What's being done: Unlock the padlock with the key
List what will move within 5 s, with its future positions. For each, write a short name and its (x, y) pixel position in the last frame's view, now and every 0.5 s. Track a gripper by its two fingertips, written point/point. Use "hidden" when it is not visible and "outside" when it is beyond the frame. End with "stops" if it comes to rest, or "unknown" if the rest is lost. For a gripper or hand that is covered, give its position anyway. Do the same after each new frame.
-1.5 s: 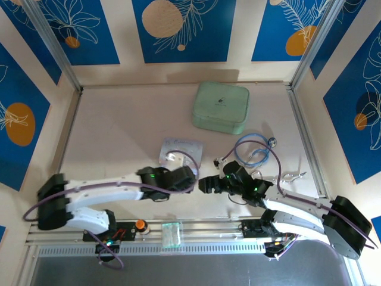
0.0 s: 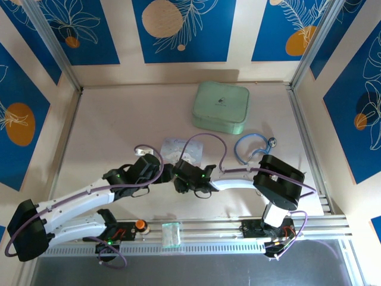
lavender cartoon tin box: (181, 155) (186, 156) (190, 157) (192, 156) (193, 154) (194, 153) (194, 152) (193, 152) (186, 153) stops
small brass padlock: hidden hidden (197, 184) (199, 182) (200, 179) (202, 176) (204, 172) hidden (206, 173) (208, 177) (210, 182)
small metal key: hidden hidden (198, 191) (199, 189) (199, 185) (199, 183) hidden hidden (204, 179) (206, 185) (209, 190)
robot's left gripper: (149, 171)/(169, 169) (153, 154)/(173, 160) (171, 149)/(182, 162) (185, 158)/(191, 171) (186, 160)/(191, 172) (187, 160)/(192, 171) (187, 160)/(192, 171) (186, 159)/(191, 170) (169, 153)/(179, 168) (165, 148)/(181, 163) (160, 145)/(180, 157)
robot's right gripper: (180, 184)/(186, 182) (188, 184)/(193, 183) (199, 182)/(201, 182) (202, 182)/(204, 182) (203, 180)/(204, 180) (204, 173)/(205, 174) (206, 166)/(206, 167) (208, 165)/(209, 166) (206, 172)/(207, 172) (207, 178)/(208, 179) (210, 187)/(216, 188)

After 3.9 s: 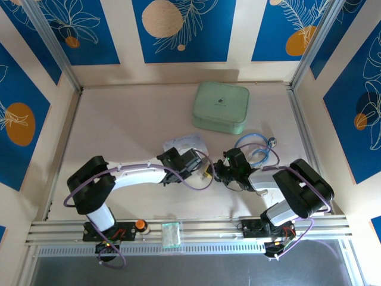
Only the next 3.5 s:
small brass padlock: (206, 172) (208, 176) (210, 181) (211, 185) stops
small metal key: (203, 178) (206, 184) (209, 189) (211, 194) stops
robot's left gripper: (172, 154)/(182, 169) (165, 148)/(181, 163) (163, 145)/(181, 158) (137, 140)/(160, 145) (105, 145)/(128, 143) (101, 145)/(123, 143) (108, 140)/(129, 139) (109, 137)/(130, 137)
robot's right gripper: (207, 171)/(208, 172) (206, 176)/(207, 176) (211, 187)/(214, 187) (214, 177)/(230, 179) (240, 147)/(260, 147) (255, 138)/(274, 142) (244, 135)/(263, 136) (244, 134)/(263, 134)

